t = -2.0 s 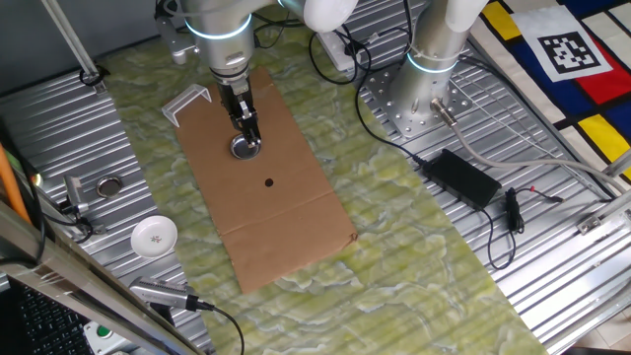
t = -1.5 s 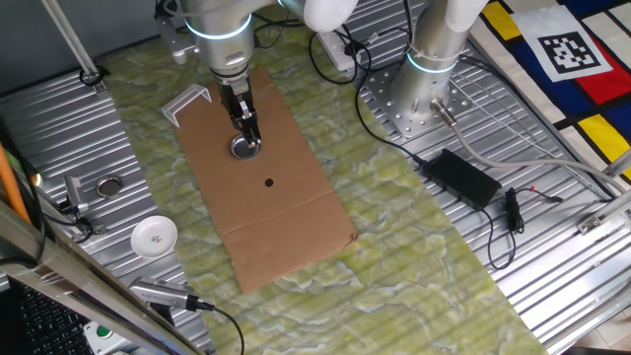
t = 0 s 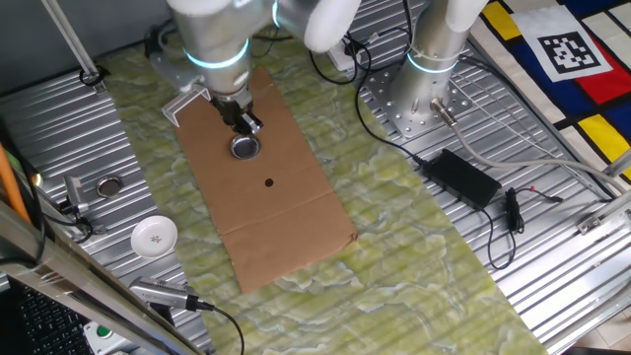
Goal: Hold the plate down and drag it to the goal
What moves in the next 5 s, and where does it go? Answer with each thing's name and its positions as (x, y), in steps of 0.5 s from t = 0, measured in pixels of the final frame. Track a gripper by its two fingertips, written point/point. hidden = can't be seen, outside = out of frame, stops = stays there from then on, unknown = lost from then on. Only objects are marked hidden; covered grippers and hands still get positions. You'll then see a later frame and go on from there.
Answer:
gripper: (243, 135)/(242, 134) (240, 142)/(240, 142) (236, 140)/(236, 140) (233, 140)/(233, 140) (232, 139)/(232, 139) (231, 139)/(231, 139) (232, 139)/(232, 139) (232, 142)/(232, 142) stops

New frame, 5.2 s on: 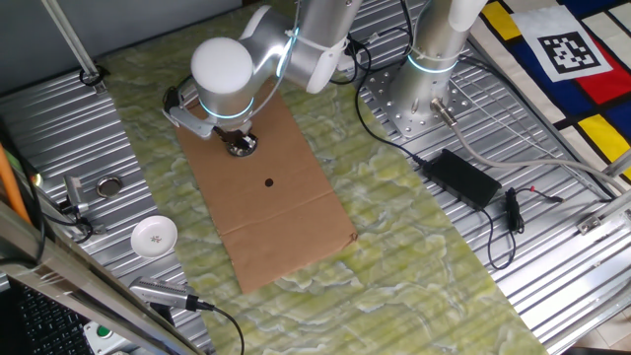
small round metal plate: (242, 144) (238, 141) (235, 138) (232, 135) (230, 132) (226, 130) (223, 128) (219, 126) (215, 125) (213, 123) (209, 121)
gripper: (234, 145)/(234, 145) (232, 142)/(232, 142) (229, 137)/(229, 137) (225, 133)/(225, 133) (223, 131)/(223, 131) (219, 128)/(219, 128) (216, 127)/(216, 127) (212, 125)/(212, 125) (207, 124)/(207, 124) (205, 124)/(205, 124) (203, 122)/(203, 122)

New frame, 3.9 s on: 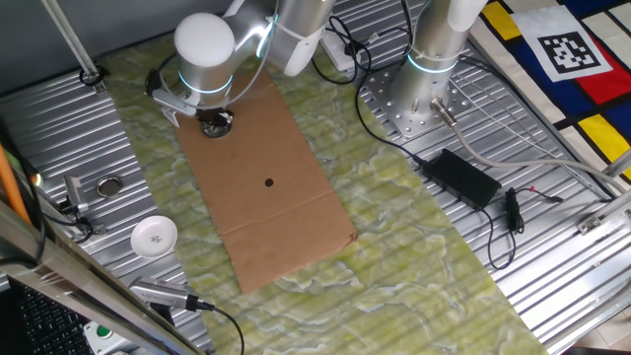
small round metal plate: (216, 125) (213, 124) (211, 122) (206, 120) stops
gripper: (209, 125)/(209, 125) (207, 124)/(207, 124) (202, 122)/(202, 122) (200, 119)/(200, 119) (197, 120)/(197, 120) (197, 118)/(197, 118) (197, 117)/(197, 117) (197, 121)/(197, 121) stops

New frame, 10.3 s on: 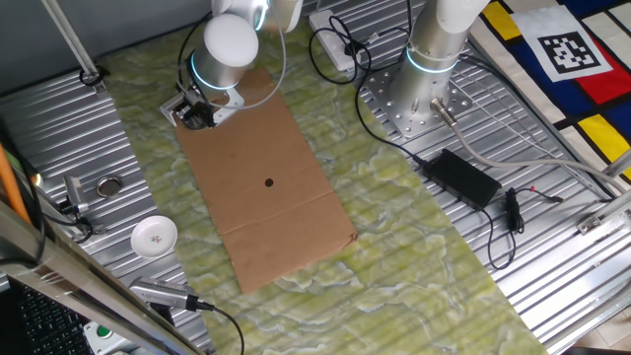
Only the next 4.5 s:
gripper: (192, 117)/(192, 117) (192, 116)/(192, 116) (191, 117)/(191, 117) (191, 116)/(191, 116) (191, 115)/(191, 115) (190, 114)/(190, 114) (191, 117)/(191, 117) (194, 115)/(194, 115) (200, 114)/(200, 114) (209, 115)/(209, 115)

